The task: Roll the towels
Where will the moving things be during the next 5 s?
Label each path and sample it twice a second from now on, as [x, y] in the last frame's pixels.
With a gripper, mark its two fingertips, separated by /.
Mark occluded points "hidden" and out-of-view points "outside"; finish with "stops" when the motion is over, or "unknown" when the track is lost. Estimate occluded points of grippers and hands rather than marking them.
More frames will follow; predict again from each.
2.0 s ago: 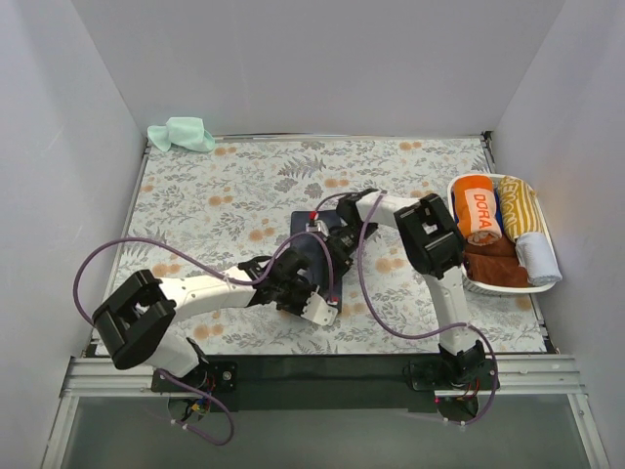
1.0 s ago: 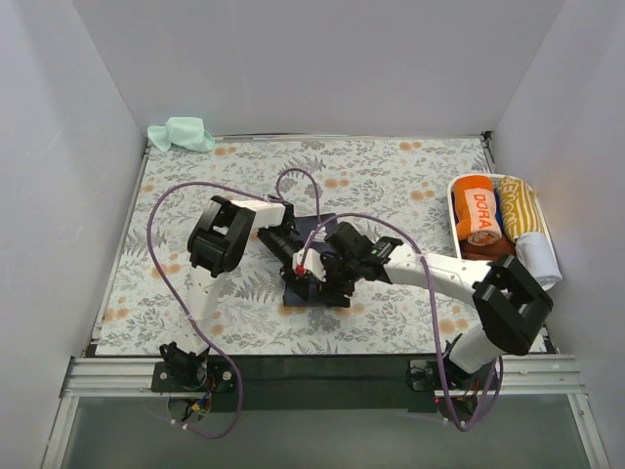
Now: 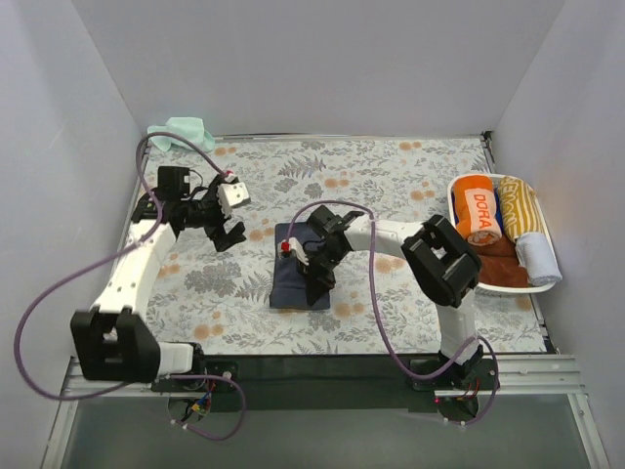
robot's left gripper: [235, 207]/[247, 238] [275, 266]/[275, 303] [296, 289]/[289, 313] [299, 288]/[298, 292] [303, 288]/[302, 293] [302, 283]/[301, 285] [299, 289]/[299, 290] [297, 291]/[296, 292] [262, 244]/[263, 252] [261, 261]/[263, 289] [292, 282]/[285, 311]
robot's right gripper: [308, 303]/[308, 301] [308, 298]/[309, 298] [309, 297]/[309, 297] [310, 296]/[311, 297] [337, 259]/[344, 254] [365, 243]/[370, 236] [322, 286]/[322, 261] [311, 290]/[310, 284] [308, 297]/[308, 294] [306, 296]/[306, 295] [310, 303]/[310, 303]

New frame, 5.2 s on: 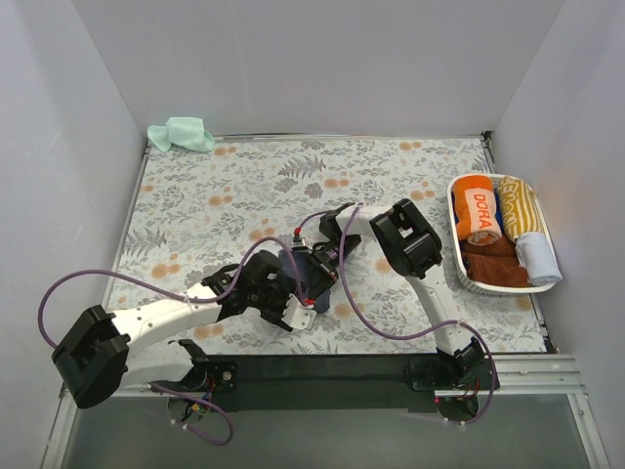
dark blue towel: [303, 279] [303, 281] [297, 283] [296, 281] [294, 282] [292, 282] [291, 290] [295, 296] [295, 297] [297, 300] [298, 302]
robot's left gripper: [299, 290]/[292, 312] [297, 300]/[295, 307] [295, 293]/[294, 298] [292, 283]/[291, 285] [290, 282]/[290, 284] [277, 254]/[278, 264] [256, 247]/[261, 277] [285, 279]/[277, 310] [291, 294]/[288, 303] [291, 307]/[288, 317] [292, 305]/[290, 310]
robot's right gripper: [310, 303]/[311, 303] [315, 294]/[319, 293] [357, 244]/[365, 231] [331, 285]/[332, 262] [307, 289]/[305, 281] [304, 291]/[304, 288] [304, 300]/[304, 299] [307, 303]/[307, 303] [308, 301]/[309, 302] [350, 248]/[358, 238] [360, 260]/[369, 225]

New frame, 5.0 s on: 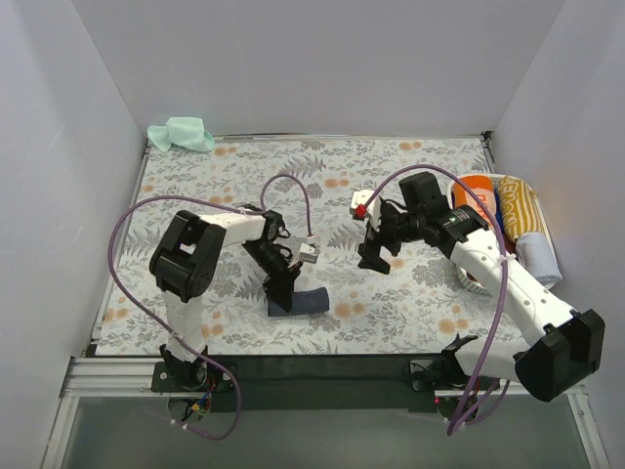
dark blue towel: [298, 302] [300, 304] [301, 305] [330, 286] [402, 240] [474, 194] [547, 183] [546, 193] [524, 196] [515, 199] [512, 201]
robot's left gripper: [292, 305]/[291, 310] [294, 310]/[293, 313] [294, 311]/[293, 312] [291, 302]/[290, 304] [259, 191]/[268, 212] [275, 175]/[290, 201] [276, 190]/[293, 213] [275, 193]/[292, 215] [275, 187]/[293, 209] [273, 193]/[291, 214] [273, 195]/[291, 215]
robot's right gripper: [359, 263]/[367, 228] [322, 302]/[320, 273] [312, 318]/[308, 295] [309, 303]/[309, 297] [339, 274]/[341, 269] [459, 199]/[464, 197] [554, 194]/[562, 194] [538, 208]/[546, 208] [531, 203]/[538, 202] [506, 210]/[513, 210] [499, 215]/[514, 214]

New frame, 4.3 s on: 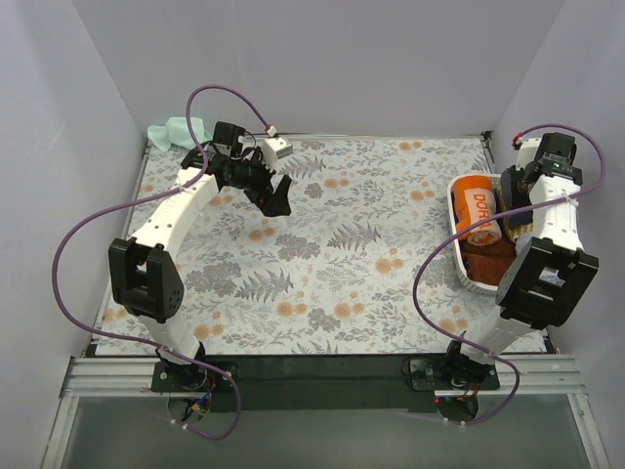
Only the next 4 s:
robot's left gripper: [274, 191]/[292, 212] [273, 195]/[291, 215] [273, 195]/[291, 215] [273, 195]/[291, 216] [273, 197]/[291, 217] [272, 194]/[290, 215] [242, 166]/[263, 182] [206, 216]/[230, 226] [204, 251]/[229, 266]
robot's right gripper: [516, 207]/[523, 206] [503, 214]/[510, 214] [498, 216]/[519, 215] [505, 199]/[524, 198] [498, 207]/[512, 207] [495, 207]/[519, 206] [486, 172]/[525, 165] [377, 249]/[399, 233] [373, 270]/[395, 250]

